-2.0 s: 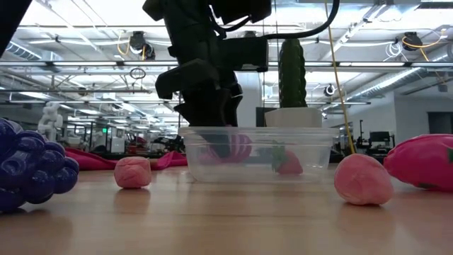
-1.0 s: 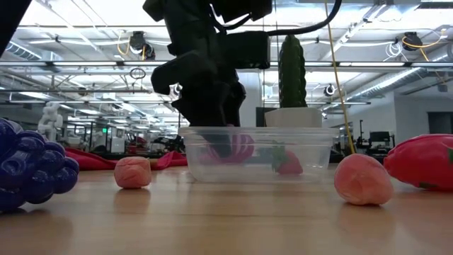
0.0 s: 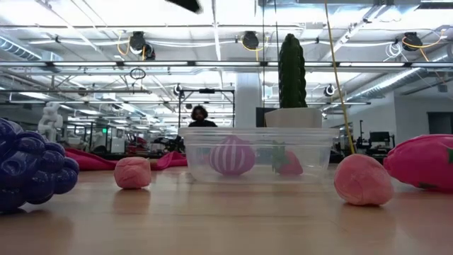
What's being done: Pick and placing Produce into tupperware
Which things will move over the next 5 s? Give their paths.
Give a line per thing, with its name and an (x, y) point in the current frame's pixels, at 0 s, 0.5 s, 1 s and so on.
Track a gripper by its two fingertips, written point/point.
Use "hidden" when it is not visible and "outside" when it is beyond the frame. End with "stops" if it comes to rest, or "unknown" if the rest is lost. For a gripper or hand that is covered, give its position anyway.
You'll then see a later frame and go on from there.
robot's left gripper: (198, 9)/outside (89, 59)/(60, 22) (13, 103)/(30, 87) (12, 103)/(40, 94) outside outside outside outside outside outside outside

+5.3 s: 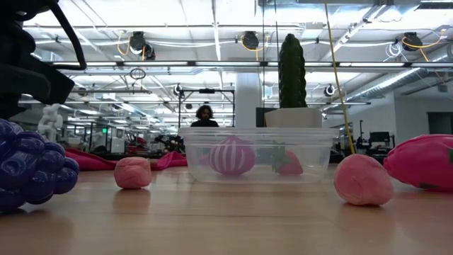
red toy strawberry: hidden hidden hidden (106, 72) (138, 82) (188, 95) (223, 103) (233, 109) (220, 111) (214, 121) (214, 133)
robot's left gripper: outside outside outside (85, 84)/(89, 78) (140, 87)/(142, 82) (200, 95)/(202, 93) (227, 115)/(228, 116) (243, 113)/(245, 113) (211, 115)/(212, 118) (219, 120)/(221, 123) (217, 139)/(218, 143)

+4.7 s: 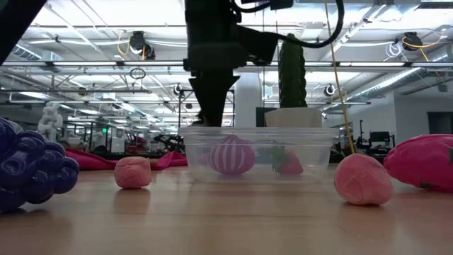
red toy strawberry: (214, 127) (214, 137) (214, 137) (214, 142) (215, 157) (213, 163) stops
robot's left gripper: (216, 130)/(217, 134) (217, 140)/(218, 144) (216, 140)/(218, 144) (216, 140)/(218, 144) (215, 139)/(218, 145) (220, 107)/(227, 111) (203, 37)/(211, 31) (198, 30)/(209, 20) (193, 33)/(200, 27) (174, 27)/(177, 8) (147, 40)/(161, 14)

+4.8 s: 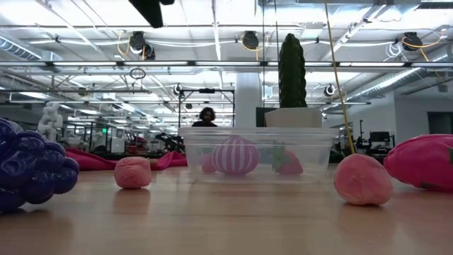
small pink round fruit: (132, 173) (132, 173) (132, 173) (132, 173) (132, 173) (132, 173) (132, 173) (132, 172) (127, 165) (121, 115) (193, 47)
robot's left gripper: (160, 27)/(170, 4) (126, 58)/(148, 20) (82, 106)/(96, 92) (130, 115)/(150, 104) (120, 153)/(141, 148) (115, 174)/(136, 176) (132, 173)/(150, 172) (131, 193)/(143, 197) (129, 193)/(137, 196) (122, 132)/(131, 124) (206, 49)/(215, 34)

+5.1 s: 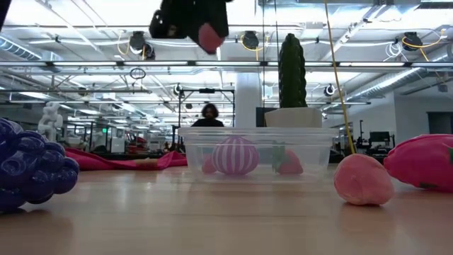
small pink round fruit: (211, 38) (239, 103) (249, 115) (258, 127) (263, 139) (262, 151) (261, 161) (265, 162) stops
robot's left gripper: (215, 53)/(224, 40) (242, 115)/(251, 111) (259, 119)/(269, 116) (265, 138)/(274, 138) (266, 142)/(275, 142) (264, 142)/(278, 141) (255, 109)/(270, 105) (176, 15)/outside (76, 28)/outside (25, 90)/(18, 78) (34, 94)/(27, 51)

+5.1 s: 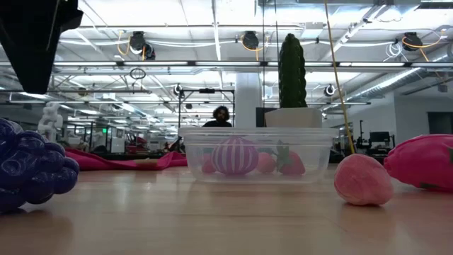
purple toy grape bunch: (27, 166) (27, 166) (27, 166) (29, 165) (31, 165) (39, 146) (81, 109) (143, 70) (206, 31) (242, 60) (266, 95)
robot's left gripper: (38, 94)/(31, 50) (5, 146)/outside outside (5, 201)/outside (2, 203)/outside outside (52, 113)/(55, 88) (126, 90)/(141, 63) (203, 48)/(221, 21) (237, 92)/(253, 80) (264, 110)/(279, 101)

